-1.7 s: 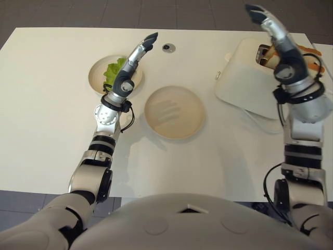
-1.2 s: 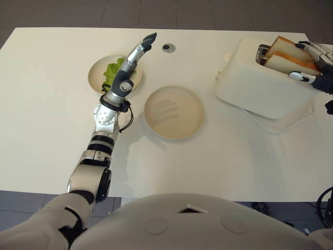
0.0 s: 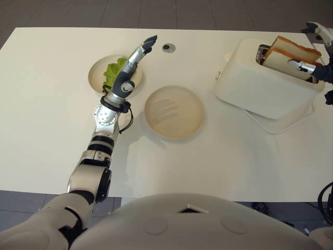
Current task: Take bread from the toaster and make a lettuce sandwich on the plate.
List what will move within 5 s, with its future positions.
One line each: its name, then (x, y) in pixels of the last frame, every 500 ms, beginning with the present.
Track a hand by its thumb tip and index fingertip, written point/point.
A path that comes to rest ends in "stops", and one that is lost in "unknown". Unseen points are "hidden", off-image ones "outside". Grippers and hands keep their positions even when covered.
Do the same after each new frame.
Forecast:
white bread slice: (288, 70) (285, 67) (297, 41) (258, 67) (219, 92) (181, 118) (182, 119) (182, 119) (182, 122) (182, 124) (182, 126)
green lettuce leaf: (116, 76) (116, 76) (116, 76) (122, 74) (128, 72) (135, 70) (173, 87) (176, 96) (177, 97) (178, 97) (179, 100)
small cream plate: (115, 76) (115, 76) (115, 76) (119, 75) (122, 75) (126, 74) stops
large beige plate: (175, 113) (175, 113) (175, 113) (178, 116) (181, 119) (184, 122) (184, 122) (184, 122) (183, 124) stops
left robot hand: (131, 86)/(157, 36) (135, 86)/(160, 38) (130, 84)/(155, 35) (127, 82)/(145, 45) (124, 81)/(135, 56) (121, 79)/(125, 66) (159, 91)/(162, 78) (182, 114)/(186, 109) (179, 112)/(183, 105) (176, 110)/(181, 101) (175, 112)/(181, 102)
right robot hand: (288, 61)/(303, 30) (275, 70)/(289, 51) (310, 33)/(316, 12) (270, 56)/(272, 40) (229, 80)/(228, 68) (188, 104)/(184, 96) (209, 82)/(195, 40) (227, 73)/(211, 25) (228, 73)/(213, 26) (229, 72)/(214, 28) (229, 72)/(215, 29)

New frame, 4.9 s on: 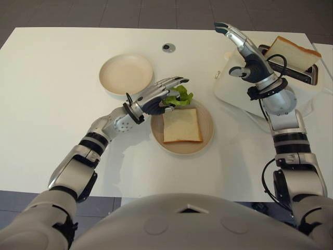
white bread slice: (182, 126) (182, 126) (182, 126) (182, 126) (182, 125) (182, 124) (182, 123) (182, 120) (181, 116) (181, 115) (177, 97)
white bread slice: (290, 58) (290, 58) (290, 58) (290, 58) (276, 66) (240, 85) (204, 105) (183, 115) (183, 111) (183, 109) (178, 91)
green lettuce leaf: (178, 97) (182, 114) (181, 115) (180, 117) (180, 117) (180, 116) (180, 115) (181, 113) (183, 109) (183, 107) (179, 90)
large beige plate: (182, 126) (182, 126) (182, 126) (182, 126) (182, 125) (182, 124) (183, 122) (183, 119) (184, 116) (183, 114) (178, 96)
left robot hand: (173, 108)/(179, 98) (181, 128)/(188, 119) (176, 127)/(187, 109) (171, 125)/(185, 99) (166, 126)/(185, 96) (162, 131)/(186, 104) (159, 136)/(187, 113) (161, 138)/(189, 117) (170, 136)/(187, 118) (162, 144)/(166, 143) (160, 128)/(162, 124)
right robot hand: (229, 72)/(215, 29) (229, 72)/(215, 29) (253, 67)/(249, 35) (277, 63)/(282, 41) (277, 67)/(287, 51) (242, 82)/(248, 69) (206, 98)/(209, 86) (199, 90)/(191, 74) (222, 65)/(202, 44) (213, 131)/(208, 130) (199, 131)/(194, 128)

